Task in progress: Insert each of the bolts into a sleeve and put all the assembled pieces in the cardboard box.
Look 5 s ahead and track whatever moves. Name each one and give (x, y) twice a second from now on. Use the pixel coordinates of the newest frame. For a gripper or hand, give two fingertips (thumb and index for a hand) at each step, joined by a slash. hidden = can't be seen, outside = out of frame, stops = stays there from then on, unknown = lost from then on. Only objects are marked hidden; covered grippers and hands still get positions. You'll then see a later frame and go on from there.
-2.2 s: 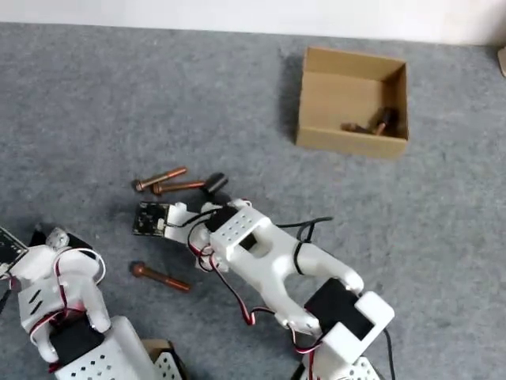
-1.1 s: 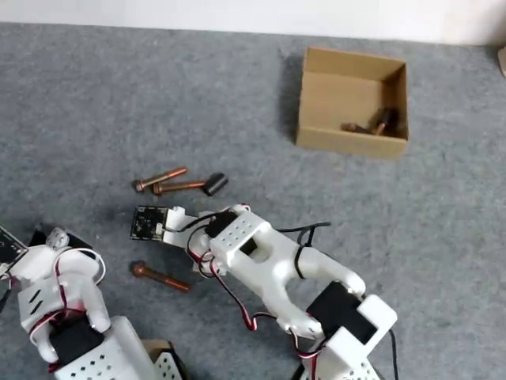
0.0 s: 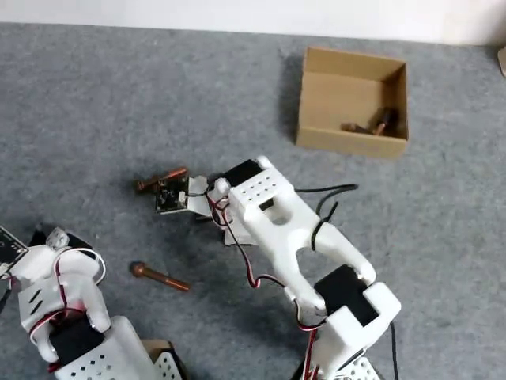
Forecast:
left gripper: (37, 229)/(42, 226) (37, 229)/(42, 226) (37, 229)/(42, 226) (37, 229)/(42, 226) (42, 225)/(47, 222) (70, 205)/(76, 202) (122, 172)/(129, 169) (138, 169)/(147, 171) (145, 174)/(155, 182) (152, 179)/(164, 192) (155, 181)/(164, 194)
right gripper: (232, 214)/(230, 193) (230, 226)/(227, 203) (230, 228)/(230, 207) (225, 225)/(230, 207) (227, 222)/(236, 210) (247, 227)/(258, 216) (278, 251)/(289, 241) (283, 258)/(293, 247) (281, 260)/(291, 249) stops

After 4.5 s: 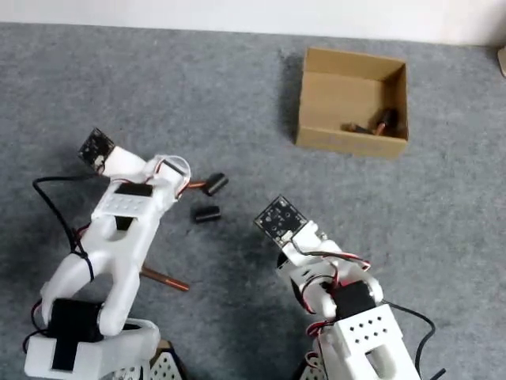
copper bolt: (178, 187) (177, 189) (177, 191) (174, 196) (187, 203) (183, 170) (174, 189) (203, 193) (233, 196) (243, 196) (242, 193)
left gripper: (152, 179)/(164, 192) (155, 181)/(164, 194) (158, 182)/(164, 196) (161, 185)/(164, 194) (180, 186)/(189, 188) (179, 162)/(189, 163) (167, 189)/(179, 188) (194, 184)/(208, 180) (224, 188)/(240, 184) (234, 189)/(251, 185) (232, 188)/(249, 183)
right gripper: (279, 262)/(289, 252) (279, 263)/(289, 252) (279, 263)/(289, 253) (279, 264)/(289, 253) (279, 264)/(289, 253) (278, 261)/(289, 251) (272, 250)/(284, 241) (250, 223)/(265, 212) stops

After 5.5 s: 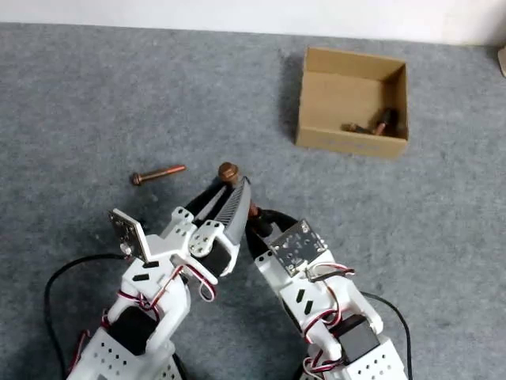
copper bolt: (240, 188) (240, 193) (243, 197) (249, 207) (255, 217) (260, 224) (265, 221) (269, 222) (306, 199) (350, 93) hidden
black sleeve: (261, 223) (260, 224) (255, 226) (257, 226) (258, 225) (260, 224) (265, 221) (269, 222) (305, 199) (350, 93) hidden
left gripper: (227, 181)/(246, 177) (230, 187)/(247, 182) (233, 190)/(250, 186) (231, 191)/(258, 191) (229, 193)/(266, 195) (227, 193)/(266, 197) (224, 187)/(235, 186) (200, 173)/(206, 171) (195, 183)/(201, 180) (172, 199)/(177, 199) (172, 199)/(177, 199)
right gripper: (248, 220)/(266, 210) (247, 222)/(265, 211) (243, 223)/(259, 212) (244, 223)/(261, 212) (246, 222)/(263, 211) (248, 221)/(266, 210) (252, 218)/(270, 207) (255, 218)/(273, 206) (293, 196)/(312, 188) (341, 92)/(357, 85) (366, 116)/(383, 115)
human hand: outside outside outside outside outside outside outside outside outside (472, 376)/(498, 355) (459, 376)/(485, 353)

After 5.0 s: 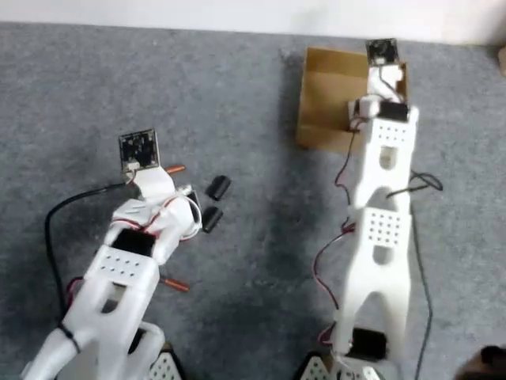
left gripper: (172, 199)/(177, 199) (172, 199)/(177, 199) (172, 199)/(177, 199) (158, 194)/(163, 194) (147, 188)/(152, 188) (136, 182)/(140, 181) (126, 179)/(131, 178) stops
right gripper: (366, 116)/(383, 115) (364, 116)/(386, 114) (341, 86)/(368, 80) (336, 52)/(370, 79) (284, 116)/(315, 130) (233, 180)/(261, 180) (210, 200)/(237, 197) (209, 192)/(234, 195) (209, 186)/(232, 194) (212, 185)/(232, 192) (220, 186)/(236, 191)
human hand: (459, 376)/(485, 353) (481, 368)/(500, 368) outside outside outside outside outside outside outside outside outside

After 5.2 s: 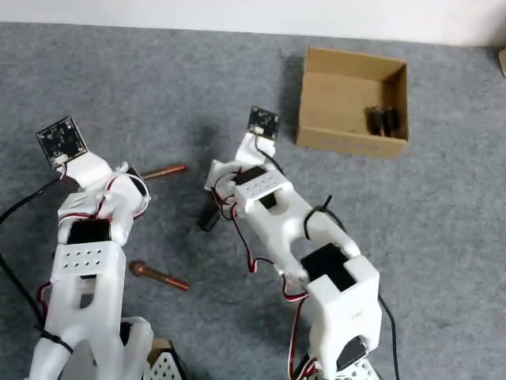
copper bolt: (158, 174) (158, 174) (158, 174) (158, 174) (158, 174) (157, 174) (154, 177) (147, 178) (158, 172) (179, 170) (209, 176)
black sleeve: hidden hidden (269, 192) (271, 195) (271, 196) (271, 196) (271, 196) (271, 196) (262, 203) (252, 210) (247, 212)
left gripper: (124, 177)/(129, 176) (135, 173)/(144, 175) (145, 168)/(159, 175) (141, 165)/(156, 184) (144, 168)/(155, 189) (145, 170)/(153, 186) (147, 172)/(150, 185) (146, 173)/(147, 182) (157, 173)/(164, 175) (177, 175)/(189, 172) (205, 177)/(220, 175)
right gripper: (223, 186)/(238, 191) (239, 186)/(256, 185) (255, 187)/(273, 180) (260, 189)/(279, 181) (261, 189)/(279, 182) (261, 189)/(279, 182) (261, 189)/(279, 182) (261, 189)/(279, 182) (252, 197)/(269, 189) (241, 205)/(258, 195) (235, 208)/(252, 197)

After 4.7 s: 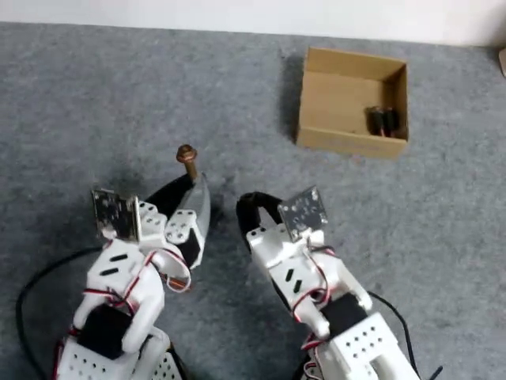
copper bolt: (193, 173) (221, 178) (227, 180) (226, 181) (224, 182) (221, 179) (223, 180) (235, 192) (248, 215) stops
black sleeve: (250, 208) (244, 215) (243, 216) (243, 215) (243, 215) (243, 216) (242, 216) (243, 216) (247, 214) stops
left gripper: (190, 176)/(203, 173) (216, 178)/(232, 177) (221, 178)/(237, 178) (220, 181)/(235, 179) (218, 182)/(233, 180) (217, 179)/(233, 176) (219, 182)/(234, 179) (230, 195)/(244, 194) (222, 198)/(262, 205) (226, 196)/(260, 196) (191, 188)/(203, 181)
right gripper: (238, 203)/(255, 193) (233, 211)/(249, 199) (232, 212)/(247, 200) (233, 211)/(247, 199) (233, 210)/(247, 199) (232, 212)/(247, 200) (232, 212)/(247, 201) (232, 212)/(248, 201) (235, 209)/(252, 198) stops

